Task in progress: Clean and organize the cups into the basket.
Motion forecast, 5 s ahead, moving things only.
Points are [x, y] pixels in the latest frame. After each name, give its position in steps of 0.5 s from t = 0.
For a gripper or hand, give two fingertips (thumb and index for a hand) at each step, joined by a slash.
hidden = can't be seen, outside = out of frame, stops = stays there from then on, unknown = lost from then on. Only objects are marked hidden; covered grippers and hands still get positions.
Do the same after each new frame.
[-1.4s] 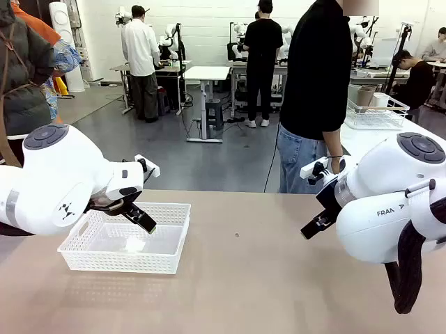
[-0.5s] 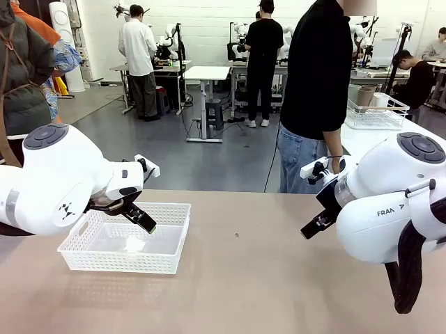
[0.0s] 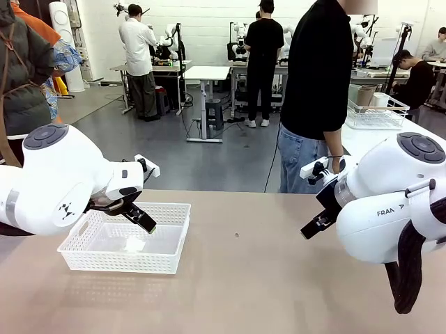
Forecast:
brown cup: [364, 99] [364, 99] [364, 99] [364, 99] [369, 92] [378, 80] [382, 73] [379, 74] [376, 75] [370, 75] [365, 76]
blue towel: hidden hidden hidden hidden hidden hidden [389, 95] [383, 86] [382, 88] [382, 88] [377, 98]
hand on the left: outside outside outside [369, 87]/[373, 88] [373, 81]/[375, 83] [380, 71]/[379, 75] [378, 65]/[381, 70] [378, 62]/[381, 67] [379, 60]/[379, 67] [367, 65]/[370, 69] [358, 69]/[362, 73]
hand on the right: [339, 175]/[337, 183] outside outside outside outside outside [395, 67]/[402, 72] [383, 66]/[389, 72] [380, 68]/[385, 74] [374, 64]/[379, 68] [378, 66]/[384, 70]
robot's left gripper: [152, 230]/[130, 214] [152, 229]/[131, 213] [142, 215]/[125, 194] [92, 220]/[79, 190] [99, 224]/[85, 196] [83, 178]/[77, 179] [45, 146]/[47, 172] outside outside outside outside
robot's right gripper: [329, 220]/[305, 235] [328, 219]/[305, 235] [339, 205]/[317, 229] [384, 196]/[356, 231] [372, 204]/[346, 235] [380, 199]/[360, 205] [416, 206]/[422, 183] outside outside outside outside

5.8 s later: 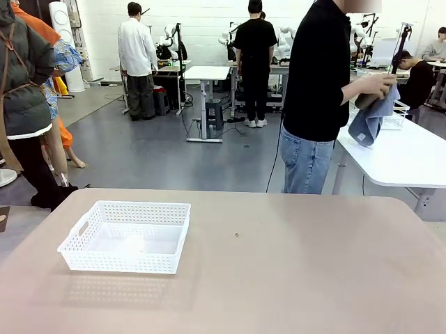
brown cup: [369, 95] [361, 152] [354, 208] [349, 233] stops
blue towel: [374, 113] [371, 117] [369, 120] [367, 122] [363, 120] [352, 113] [346, 111] [344, 112] [350, 116] [359, 116] [371, 108]
hand on the left: outside outside [381, 93]/[385, 98] [380, 91]/[383, 98] [375, 86]/[379, 91] [363, 79]/[367, 83] [359, 80]/[362, 83] [357, 81]/[361, 85] [366, 82]/[370, 84] [374, 82]/[380, 84] [374, 77]/[379, 77]
hand on the right: [387, 77]/[397, 77] [378, 128]/[378, 135] [369, 179]/[360, 193] [364, 201]/[355, 215] [385, 122]/[393, 130] [366, 91]/[371, 96] [358, 89]/[361, 94] [357, 91]/[361, 96] [375, 87]/[379, 91] [384, 85]/[389, 89] [382, 84]/[385, 89]
robot's left gripper: outside outside outside outside outside outside [18, 160]/outside [67, 193]/[32, 196] [76, 221]/[40, 222] [89, 227]/[55, 228] [89, 226]/[54, 227]

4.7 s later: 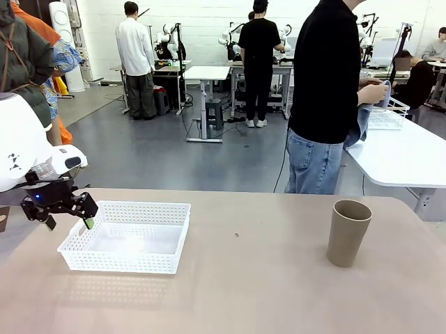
blue towel: [363, 113] [376, 104] [369, 98] [371, 99] [374, 99] [383, 93] [389, 88] [385, 91] [383, 90] [385, 86] [383, 95]
hand on the left: [377, 81]/[383, 83] [371, 74]/[376, 72] outside outside outside [368, 71]/[374, 69] [367, 70]/[373, 69] [367, 71]/[373, 70] outside outside [362, 71]/[369, 70]
hand on the right: [384, 86]/[388, 90] [381, 83]/[383, 89] [378, 76]/[380, 81] [379, 75]/[381, 80] [379, 73]/[382, 79] [378, 69]/[383, 76] [378, 70]/[385, 75] [378, 72]/[385, 78] [378, 69]/[385, 75] [375, 69]/[382, 75] [374, 72]/[380, 79]
robot's left gripper: [89, 226]/[54, 227] [88, 225]/[54, 227] [88, 225]/[54, 227] [88, 225]/[54, 227] [88, 225]/[54, 227] [88, 225]/[54, 227] [86, 235]/[51, 235] [77, 245]/[44, 242] [81, 251]/[48, 248] [90, 253]/[57, 251] [93, 254]/[60, 251]
robot's right gripper: outside outside [437, 223]/outside [407, 230]/[428, 257] [396, 234]/[416, 261] [397, 234]/[416, 261] [395, 234]/[414, 261] [380, 234]/[396, 258] [362, 233]/[376, 253] [353, 232]/[367, 251] [344, 231]/[357, 250]

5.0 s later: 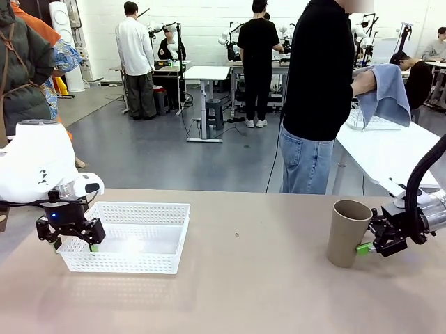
white plastic basket: [127, 239] [127, 239] [127, 239] [128, 239] [130, 239] [132, 240] [137, 241] [167, 240] [200, 241] [231, 241] [232, 241]
brown cup: [348, 234] [348, 234] [347, 236] [347, 237] [348, 237] [349, 237] [354, 236] [398, 206] [420, 185] [418, 188] [395, 170]
robot's left gripper: [93, 254]/[60, 251] [94, 253]/[62, 250] [95, 254]/[62, 251] [82, 259]/[76, 259] [77, 260]/[76, 260] [77, 261]/[75, 260] [79, 260]/[77, 260] [111, 259]/[109, 259] [148, 261]/[146, 261] [177, 261]/[175, 261] [179, 260]/[177, 260]
robot's right gripper: [344, 231]/[357, 250] [336, 231]/[351, 251] [332, 235]/[347, 253] [331, 237]/[345, 255] [334, 245]/[336, 247] [334, 242]/[340, 250] [336, 235]/[350, 253] [376, 210]/[393, 229] [402, 180]/[422, 202] [397, 188]/[417, 209] [397, 187]/[418, 208]

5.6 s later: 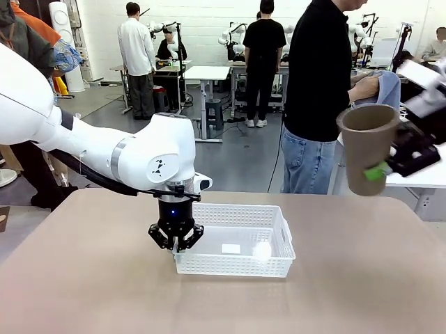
brown cup: [368, 149] [335, 166] [302, 183] [278, 195] [267, 199] [257, 203] [250, 210] [251, 220] [252, 231] [253, 243] [254, 249]
blue towel: [377, 98] [377, 102] [377, 107] [375, 109] [371, 109] [366, 108] [361, 108] [355, 108] hidden hidden hidden
robot's right gripper: [348, 152]/[362, 173] [316, 177]/[322, 197] [288, 195]/[294, 211] [285, 195]/[290, 210] [283, 195]/[289, 210] [257, 204]/[262, 221] [252, 210]/[256, 225] [255, 223]/[259, 237] [254, 236]/[257, 250] stops

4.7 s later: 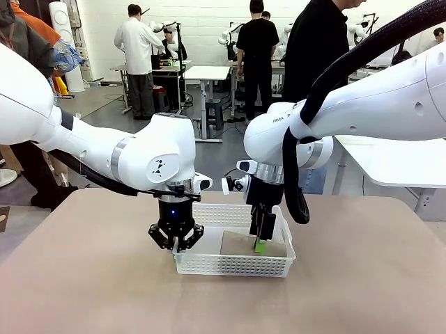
green cup: hidden hidden hidden hidden hidden [358, 122] [345, 185] [334, 235] stops
blue towel: hidden hidden hidden [364, 112] [367, 109] [368, 110] [368, 116] [368, 121] [366, 116] [357, 107] [348, 105]
hand on the left: outside outside outside outside outside [365, 85]/[372, 88] [373, 92]/[379, 97] [379, 97]/[385, 104] [375, 93]/[382, 100] [365, 86]/[370, 91] [355, 84]/[360, 89]
hand on the right: outside outside outside [375, 82]/[380, 87] [382, 80]/[390, 82] [380, 101]/[385, 105] [366, 158]/[357, 169] [359, 196]/[345, 210] [371, 142]/[376, 150] [363, 92]/[365, 98] [353, 90]/[355, 95]
robot's right gripper: [254, 235]/[258, 251] [255, 231]/[260, 247] [300, 199]/[310, 221] [349, 209]/[363, 237] [375, 232]/[391, 259] [388, 235]/[404, 262] [387, 236]/[403, 263] [387, 236]/[403, 263] [387, 236]/[403, 263] [384, 235]/[399, 261] [358, 227]/[369, 250]

